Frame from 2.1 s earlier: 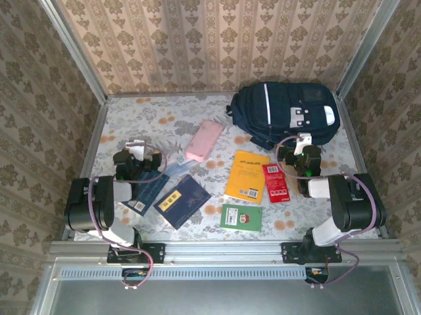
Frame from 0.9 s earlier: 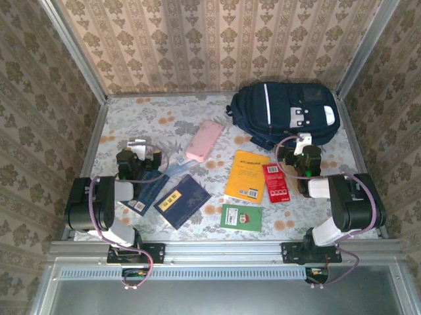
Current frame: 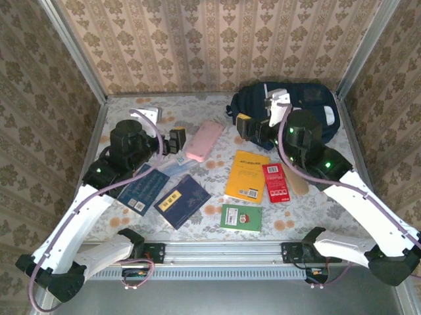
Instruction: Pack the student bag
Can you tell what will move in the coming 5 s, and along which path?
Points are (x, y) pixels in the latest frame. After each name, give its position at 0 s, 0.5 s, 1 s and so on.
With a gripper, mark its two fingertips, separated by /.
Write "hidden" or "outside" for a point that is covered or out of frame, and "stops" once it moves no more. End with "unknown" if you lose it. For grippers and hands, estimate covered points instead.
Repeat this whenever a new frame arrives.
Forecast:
navy backpack: (284, 114) (284, 114) (284, 114) (284, 114) (283, 114) (276, 114) (263, 111) (257, 118) (251, 126) (247, 131) (247, 131)
robot's left gripper: (154, 124)/(181, 129) (157, 144)/(177, 136) (169, 140)/(190, 138) (178, 141)/(199, 142) (179, 141)/(199, 142) (177, 140)/(198, 141) (170, 139)/(191, 139) (188, 150)/(206, 154) (201, 164)/(216, 168) (223, 168)/(235, 174) (228, 165)/(237, 170)
robot's right gripper: (241, 115)/(269, 106) (245, 111)/(266, 117) (252, 99)/(271, 105) (259, 97)/(275, 102) (258, 110)/(266, 112) (259, 103)/(260, 104) (257, 91)/(258, 91) (242, 110)/(242, 111) (235, 117)/(235, 118) stops

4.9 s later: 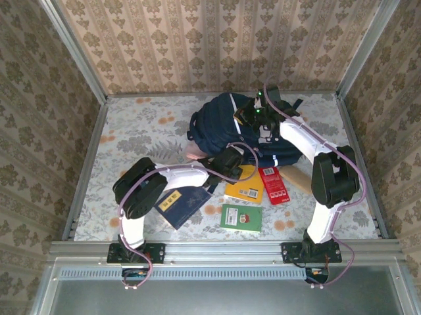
navy backpack: (247, 131) (246, 131) (245, 132) (246, 133) (247, 132) (248, 131) (249, 131) (249, 131) (250, 131) (254, 129) (256, 126)
robot's left gripper: (227, 167)/(237, 172) (232, 163)/(232, 163) (230, 165)/(230, 165) (232, 164)/(232, 164) (238, 160)/(238, 160) (239, 159)/(239, 159) (239, 158)/(239, 158) (240, 157)/(240, 157) (239, 158)/(239, 158) (232, 154)/(232, 154) (219, 150)/(219, 150)
robot's right gripper: (235, 116)/(235, 116) (235, 119)/(235, 120) (248, 115)/(257, 124) (297, 133)/(303, 143) (271, 145)/(276, 157) (254, 149)/(257, 162) (262, 148)/(264, 158) (251, 152)/(254, 167) (250, 149)/(250, 151) (257, 147)/(257, 149) (261, 143)/(262, 145)

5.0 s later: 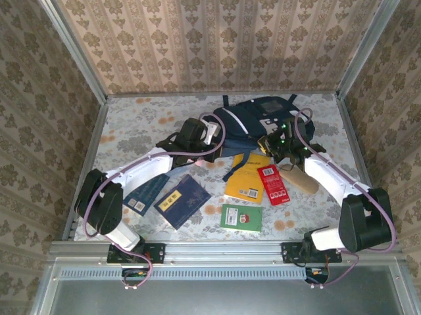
navy backpack: (256, 126) (251, 127) (250, 130) (249, 132) (249, 134) (247, 136) (248, 139) (248, 141) (249, 142) (250, 145) (252, 148)
robot's left gripper: (219, 150)/(219, 150) (213, 149)/(213, 149) (219, 154)/(219, 154) (221, 155)/(221, 155) (216, 154)/(216, 154) (216, 158)/(216, 158) (207, 159)/(207, 159) (198, 158)/(198, 158) (209, 161)/(209, 161) (215, 168)/(215, 168) (217, 175)/(217, 175)
robot's right gripper: (261, 143)/(262, 145) (264, 140)/(270, 148) (254, 138)/(264, 146) (229, 148)/(240, 139) (228, 161)/(232, 146) (222, 157)/(223, 156) (227, 161)/(227, 160) (229, 172)/(231, 158) (223, 172)/(229, 155) (225, 181)/(230, 163) (221, 176)/(224, 164)

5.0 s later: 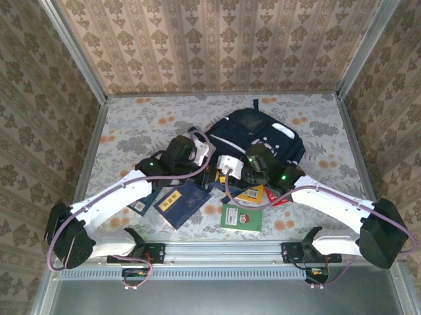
navy backpack: (252, 148) (252, 148) (250, 148) (250, 149) (256, 150) (257, 150) (252, 146) (244, 138) (240, 132) stops
robot's left gripper: (217, 175)/(217, 175) (215, 174)/(215, 174) (204, 169)/(204, 169) (200, 164)/(200, 164) (215, 165)/(215, 165) (222, 168)/(222, 168) (221, 167)/(221, 167) (229, 169)/(229, 169) (240, 165)/(240, 165) stops
robot's right gripper: (221, 176)/(224, 164) (222, 171)/(223, 170) (223, 171)/(223, 170) (225, 173)/(226, 168) (230, 164)/(240, 151) (281, 155)/(292, 159) (282, 180)/(285, 185) (281, 138)/(285, 146) (261, 153)/(264, 162) (250, 152)/(253, 164) (252, 159)/(252, 159)

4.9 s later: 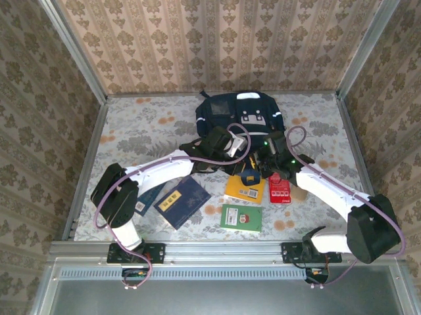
navy backpack: (241, 132) (242, 132) (243, 132) (246, 131) (247, 132) stops
robot's left gripper: (243, 167)/(243, 167) (241, 166)/(241, 166) (228, 161)/(228, 161) (220, 157)/(220, 157) (218, 153)/(218, 153) (231, 157)/(231, 157) (237, 160)/(237, 160) (236, 160)/(236, 160) (229, 156)/(229, 156) (233, 157)/(233, 157) (232, 156)/(232, 156)
robot's right gripper: (252, 158)/(252, 161) (254, 158)/(254, 158) (258, 155)/(258, 156) (265, 154)/(266, 155) (272, 152)/(275, 156) (265, 152)/(270, 160) (256, 154)/(260, 164) (258, 159)/(258, 160) (264, 157)/(265, 160) (252, 146)/(260, 152) (241, 163)/(248, 150)

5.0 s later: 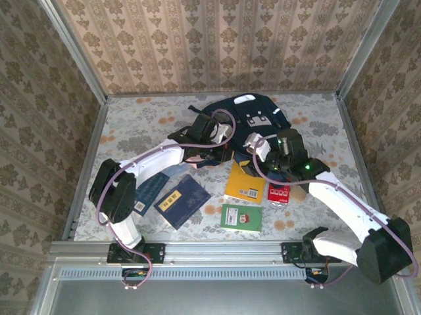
robot's left gripper: (232, 156)/(232, 156) (233, 156)/(233, 156) (227, 150)/(227, 150) (212, 142)/(215, 142) (204, 138)/(209, 138) (194, 137)/(201, 137) (205, 139)/(213, 141) (205, 142)/(214, 146) (205, 141)/(214, 145) (205, 142)/(214, 146) (211, 145)/(219, 148)
robot's right gripper: (241, 163)/(248, 150) (245, 162)/(247, 158) (246, 156)/(246, 155) (246, 157)/(247, 156) (244, 165)/(245, 164) (236, 159)/(243, 148) (271, 140)/(281, 140) (296, 170)/(315, 180) (295, 180)/(313, 194) (295, 182)/(307, 193) (298, 181)/(307, 189)

